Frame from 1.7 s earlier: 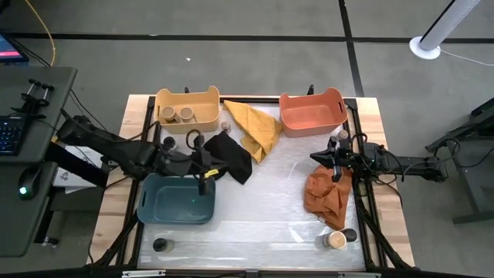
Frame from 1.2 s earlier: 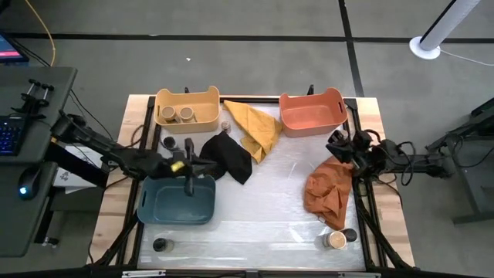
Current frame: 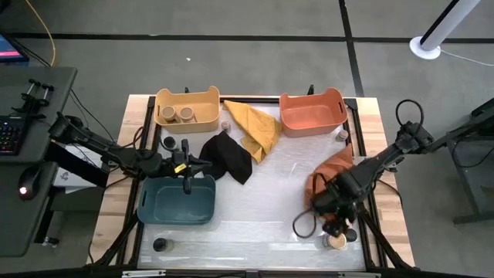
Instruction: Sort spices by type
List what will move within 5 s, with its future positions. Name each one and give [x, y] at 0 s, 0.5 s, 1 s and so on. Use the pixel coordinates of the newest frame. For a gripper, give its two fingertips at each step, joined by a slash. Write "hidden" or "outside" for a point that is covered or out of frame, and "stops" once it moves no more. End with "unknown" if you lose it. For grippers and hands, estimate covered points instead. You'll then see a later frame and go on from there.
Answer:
spice jar with tan lid: [333, 241] [332, 239] [330, 237] [323, 232] [299, 215] [273, 191] hidden hidden hidden [259, 173] [259, 173]
robot's left gripper: [212, 164]/[212, 164] [211, 157]/[211, 157] [211, 158]/[211, 158] [211, 158]/[211, 158] [211, 156]/[211, 156] [211, 156]/[211, 156] [211, 157]/[211, 157] [213, 165]/[213, 165] [218, 166]/[218, 166] [234, 166]/[234, 166] [254, 159]/[255, 171]
robot's right gripper: [346, 235]/[353, 226] [344, 246]/[344, 246] [344, 244]/[344, 244] [326, 232]/[326, 232] [295, 205]/[295, 205] [270, 165]/[270, 165] [273, 190]/[273, 190] [273, 191]/[273, 191] [259, 177]/[259, 177] [248, 165]/[248, 165] [280, 153]/[280, 153]

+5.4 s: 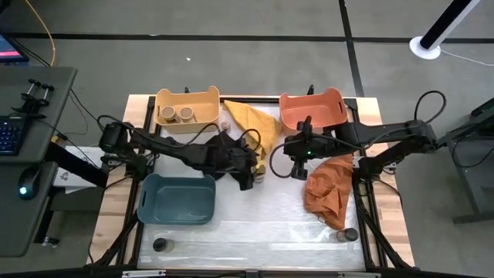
spice jar with tan lid: [259, 173] [259, 173] [259, 173] hidden hidden hidden hidden hidden hidden hidden [178, 107]
robot's left gripper: [259, 156]/[262, 173] [259, 160]/[263, 176] [259, 165]/[262, 180] [261, 165]/[264, 178] [231, 116]/[238, 127] [184, 94]/[195, 96] [168, 92]/[180, 91] [166, 96]/[177, 95] [169, 104]/[180, 103] [169, 104]/[184, 103] [170, 98]/[184, 97]
robot's right gripper: [284, 153]/[284, 153] [289, 160]/[289, 160] [287, 161]/[287, 161] [287, 161]/[287, 161] [284, 160]/[284, 160] [281, 160]/[281, 160] [277, 159]/[277, 159] stops

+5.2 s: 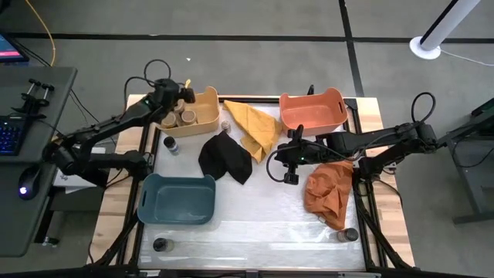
robot's left gripper: [172, 90]/[187, 89] [221, 107]/[226, 112] [235, 112]/[235, 112] [229, 118]/[229, 118] [225, 119]/[225, 119] [226, 120]/[226, 120] [225, 122]/[225, 122] [237, 133]/[237, 133] [249, 156]/[249, 156] [258, 183]/[258, 183] [247, 181]/[248, 182]

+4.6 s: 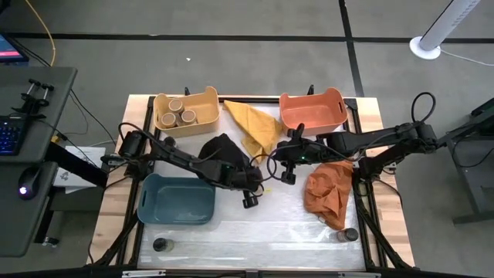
robot's left gripper: [258, 183]/[258, 183] [246, 181]/[246, 183] [246, 175]/[246, 175] [237, 180]/[237, 180] [239, 183]/[239, 183] [260, 181]/[260, 181] [240, 155]/[240, 155] [216, 159]/[216, 159] stops
robot's right gripper: [272, 158]/[272, 158] [275, 166]/[275, 166] [277, 169]/[277, 169] [277, 168]/[277, 168] [277, 168]/[277, 168] [277, 168]/[277, 168] [267, 178]/[267, 175] [265, 194]/[263, 178] [265, 195]/[264, 180] [266, 189]/[266, 181] [286, 124]/[291, 117]

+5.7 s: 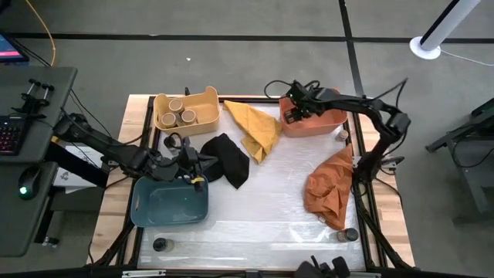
robot's right gripper: [297, 115]/[303, 112] [299, 117]/[306, 117] [302, 119]/[309, 118] [301, 123]/[313, 121] [298, 116]/[310, 114] [309, 110]/[322, 106] [333, 132]/[347, 128] [336, 140]/[349, 135] [335, 135]/[348, 132] [335, 139]/[348, 134] [336, 139]/[344, 135]

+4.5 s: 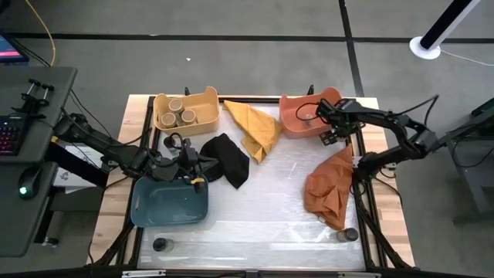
robot's right gripper: [335, 139]/[348, 134] [336, 139]/[344, 135] [338, 136]/[343, 134] [340, 139]/[344, 136] [341, 130]/[341, 130] [340, 127]/[340, 127] [339, 128]/[339, 128] [342, 131]/[342, 131] [337, 130]/[337, 130] stops

